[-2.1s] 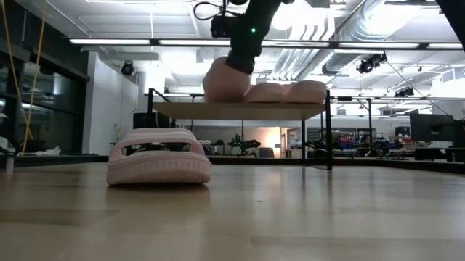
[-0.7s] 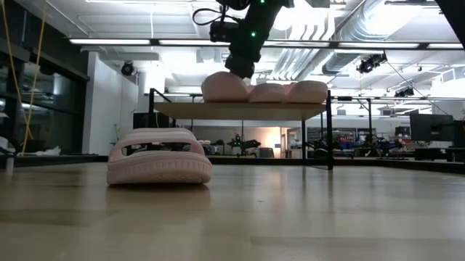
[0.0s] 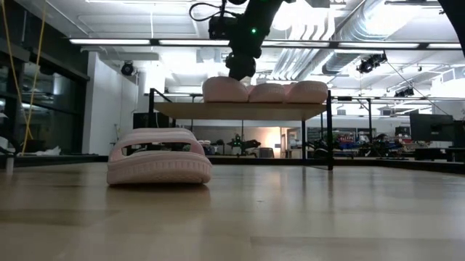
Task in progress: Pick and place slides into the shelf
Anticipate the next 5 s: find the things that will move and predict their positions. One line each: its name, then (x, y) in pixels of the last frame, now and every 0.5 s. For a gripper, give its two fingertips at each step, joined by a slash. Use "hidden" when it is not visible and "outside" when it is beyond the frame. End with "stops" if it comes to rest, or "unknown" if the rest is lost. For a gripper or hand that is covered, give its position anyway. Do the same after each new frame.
robot's right gripper: (228, 85)/(231, 76) (225, 81)/(227, 72) (222, 60)/(225, 53) (216, 44)/(218, 41) (211, 44)/(213, 40) (208, 66)/(210, 56) (200, 111)/(202, 92) (194, 110)/(199, 90) (192, 123)/(196, 103) (171, 137)/(178, 114) (175, 145)/(182, 122)

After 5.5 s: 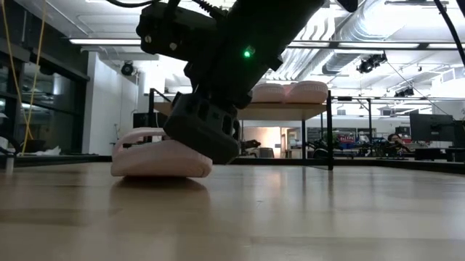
pink slide sandal: (161, 154) (162, 154) (166, 133) (171, 93) (177, 54) (186, 42) (189, 59) (188, 67) (189, 70) (191, 71) (193, 73)
robot's right gripper: (176, 142)/(182, 127) (176, 138)/(176, 137) (185, 112)/(185, 112) (191, 73)/(191, 73) (193, 25)/(193, 25) (201, 12)/(201, 12) (202, 37)/(202, 37) (201, 46)/(201, 46) (202, 57)/(202, 57) (207, 58)/(207, 58) (208, 56)/(208, 56)

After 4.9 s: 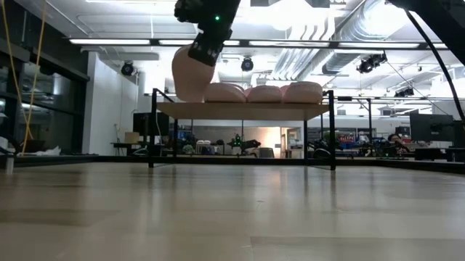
pink slide sandal: (193, 73) (193, 80) (192, 84) (189, 84) (184, 85) (180, 86) (179, 89) stops
robot's right gripper: (208, 56)/(208, 56) (208, 61)/(208, 61) (199, 74)/(199, 74) (186, 74)/(186, 74) (183, 74)/(186, 70) (179, 71)/(186, 65) (187, 83)/(193, 77) (184, 70)/(192, 62) (192, 44)/(199, 39) (208, 42)/(215, 39) outside/(220, 0)

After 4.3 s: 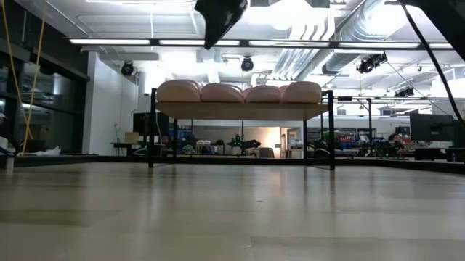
robot's right gripper: (208, 48)/(214, 43) (210, 18)/(216, 17) outside outside outside outside outside outside outside outside outside

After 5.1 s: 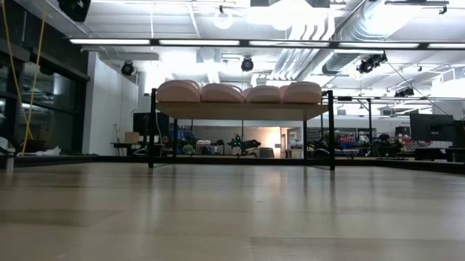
robot's left gripper: outside outside (110, 12)/(102, 1) (113, 17)/(108, 8) (122, 32)/(118, 23) (132, 44)/(128, 36) (135, 46)/(131, 38) (132, 42)/(126, 34) (133, 53)/(127, 46) (133, 52)/(127, 45) (132, 74)/(128, 68)
robot's right gripper: outside outside outside/(338, 5) (338, 11)/(332, 21) (337, 12)/(331, 22) (338, 13)/(331, 23) (347, 22)/(340, 32) (362, 14)/(353, 26) (362, 16)/(352, 28) (363, 20)/(352, 31) (354, 61)/(346, 69)

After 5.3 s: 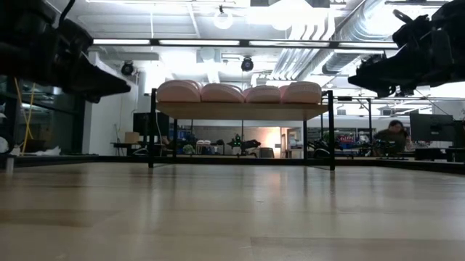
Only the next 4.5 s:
robot's left gripper: (131, 83)/(127, 78) (129, 91)/(125, 88) stops
robot's right gripper: (354, 74)/(347, 81) (355, 93)/(349, 98) stops

